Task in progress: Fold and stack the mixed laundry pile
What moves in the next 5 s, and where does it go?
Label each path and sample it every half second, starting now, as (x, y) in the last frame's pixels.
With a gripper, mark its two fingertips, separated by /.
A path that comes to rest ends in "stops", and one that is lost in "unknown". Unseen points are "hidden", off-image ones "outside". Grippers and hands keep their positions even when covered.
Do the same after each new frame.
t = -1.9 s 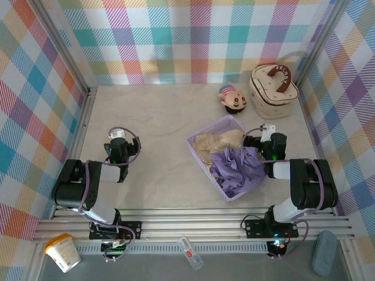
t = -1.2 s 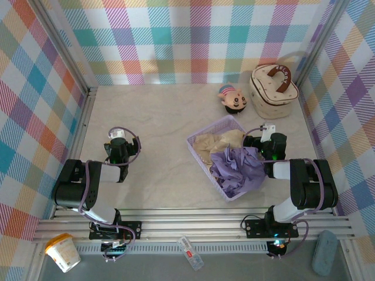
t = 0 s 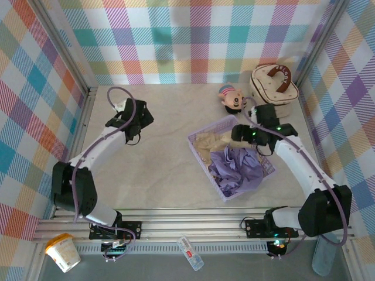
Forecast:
lavender plastic basket: (231, 157) (225, 155) (197, 141) (186, 135) (173, 131) (149, 126) (124, 125) (119, 124) stops
purple printed T-shirt: (236, 169) (230, 166) (200, 148) (187, 140) (175, 136) (154, 130) (133, 125) (128, 124) (129, 120) (145, 103) (189, 112)
beige garment: (222, 150) (216, 147) (188, 131) (177, 125) (164, 121) (140, 119) (114, 121) (108, 122) stops
robot's left gripper: (126, 127)/(144, 116) (138, 142)/(156, 130) (130, 139)/(148, 127) (142, 136)/(160, 126) (131, 136)/(146, 124) (91, 144)/(101, 128) (76, 140)/(87, 122) (117, 131)/(130, 119) (120, 121)/(121, 121) (134, 38)/(134, 38) (210, 97)/(215, 94)
robot's right gripper: (236, 134)/(252, 137) (213, 157)/(228, 157) (162, 126)/(177, 126) (199, 107)/(218, 111) (206, 131)/(225, 135) (205, 131)/(224, 135) (199, 123)/(219, 127) (198, 123)/(216, 128) (204, 122)/(223, 127) (217, 113)/(235, 121) (240, 116)/(259, 126)

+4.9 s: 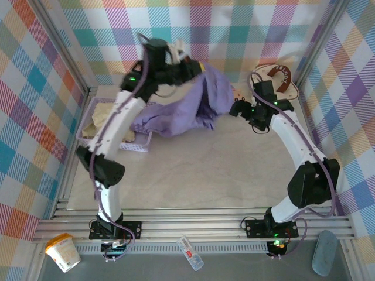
lavender plastic basket: (117, 124) (117, 124) (114, 122) (111, 120) (110, 118) stops
purple printed T-shirt: (189, 107) (193, 132) (191, 132) (190, 131) (191, 132) (191, 133) (190, 133) (193, 123) (203, 107) (213, 109) (210, 126)
beige garment: (108, 121) (108, 121) (106, 118) (105, 115) (104, 112) stops
robot's left gripper: (203, 69)/(203, 69) (186, 126)/(203, 118) (158, 141)/(174, 130) (140, 143)/(156, 132) (132, 138)/(149, 128) (141, 148)/(159, 141) (146, 158)/(153, 155) (154, 126)/(154, 126) (144, 45)/(144, 45) (140, 37)/(140, 37) (158, 57)/(158, 57)
robot's right gripper: (234, 113)/(253, 122) (232, 128)/(247, 135) (212, 131)/(223, 136) (225, 126)/(226, 126) (273, 131)/(273, 132) (266, 138)/(266, 139) (262, 139)/(262, 139) (263, 126)/(263, 126) (293, 66)/(294, 67) (321, 68)/(322, 68) (282, 77)/(282, 77)

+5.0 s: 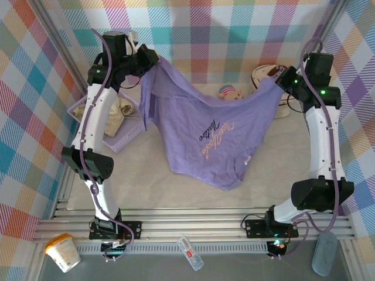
purple printed T-shirt: (210, 126) (222, 81) (218, 103) (213, 120) (206, 135) (203, 141) (204, 141) (208, 143) (215, 145) (215, 145) (216, 139)
robot's left gripper: (158, 57)/(158, 56) (153, 42)/(153, 42) (126, 27)/(126, 27) (153, 51)/(153, 51) (156, 86)/(170, 74) (169, 119)/(178, 113) (173, 143)/(178, 141) (183, 161)/(188, 159) (182, 149)/(196, 144) (155, 148)/(165, 143) (155, 145)/(155, 145)
robot's right gripper: (282, 77)/(282, 77) (299, 44)/(300, 44) (330, 41)/(331, 41) (288, 47)/(289, 48) (242, 67)/(256, 80) (222, 126)/(230, 129) (223, 159)/(228, 161) (235, 152)/(240, 155) (259, 141)/(264, 144) (239, 160)/(244, 163) (248, 152)/(251, 155)

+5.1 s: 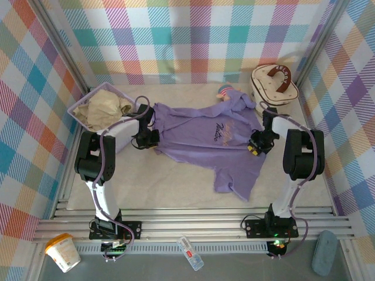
purple printed T-shirt: (217, 138) (216, 136) (216, 135) (218, 136) (220, 137) (218, 138) (216, 139) (216, 142) (216, 147) (218, 153) (219, 159)
plush doll with striped shirt: (231, 99) (231, 99) (231, 99) (231, 99) (231, 99) (231, 99) (231, 99) (231, 99) (232, 100) (232, 104) (233, 108)
robot's left gripper: (154, 146)/(154, 146) (147, 141)/(159, 140) (151, 153)/(161, 152) (156, 153)/(156, 153) (143, 161)/(146, 160) (161, 143)/(166, 141) (160, 163)/(164, 162) (158, 162)/(163, 161) (158, 161)/(165, 160) (161, 149)/(170, 147) (157, 178)/(165, 176)
robot's right gripper: (251, 150)/(254, 153) (263, 136)/(269, 140) (246, 150)/(252, 155) (251, 150)/(255, 154) (266, 145)/(271, 150) (247, 152)/(254, 156) (244, 164)/(251, 167) (234, 182)/(238, 183) (221, 179)/(229, 181) (241, 150)/(248, 154) (258, 167)/(264, 173)

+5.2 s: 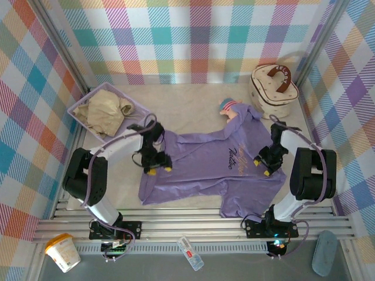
purple printed T-shirt: (219, 164) (219, 164) (218, 166) (216, 169) (216, 170) (216, 170) (213, 168) (212, 168) (212, 168) (213, 166) (213, 163)
plush doll with striped shirt: (234, 111) (235, 111) (236, 113) (238, 117) (240, 118) (250, 120) (295, 137) stops
robot's left gripper: (156, 173)/(168, 170) (174, 138)/(185, 134) (172, 137)/(184, 132) (171, 140)/(182, 135) (168, 143)/(179, 138) (162, 147)/(174, 143) (158, 143)/(170, 138) (157, 141)/(169, 136) (163, 156)/(176, 152) (160, 160)/(173, 157) (159, 161)/(172, 158)
robot's right gripper: (258, 165)/(265, 172) (235, 108)/(247, 113) (242, 111)/(242, 111) (253, 143)/(254, 144) (242, 120)/(254, 128) (245, 117)/(245, 117) (296, 140)/(296, 141) (271, 123)/(282, 134) (238, 133)/(247, 137) (246, 129)/(247, 130) (234, 104)/(242, 109)

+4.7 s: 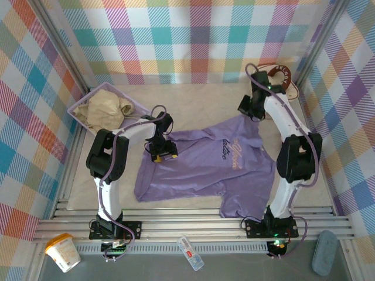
purple printed T-shirt: (213, 166) (213, 161) (212, 161) (212, 161) (212, 157) (213, 154) (218, 153) (225, 151) stops
robot's left gripper: (160, 161)/(173, 157) (159, 161)/(172, 158) (153, 162)/(167, 161) (153, 162)/(167, 161) (153, 162)/(167, 161) (155, 148)/(168, 146) (146, 138)/(155, 136) (130, 139)/(142, 137) (157, 135)/(169, 133) (175, 147)/(184, 149) (177, 152)/(179, 153)
robot's right gripper: (245, 113)/(246, 113) (235, 114)/(245, 118) (236, 135)/(245, 141) (238, 131)/(238, 132) (212, 73)/(220, 82) (219, 94)/(231, 102) (232, 134)/(239, 138) (253, 135)/(261, 141) (248, 134)/(256, 141) (248, 137)/(256, 144) (248, 137)/(256, 145)

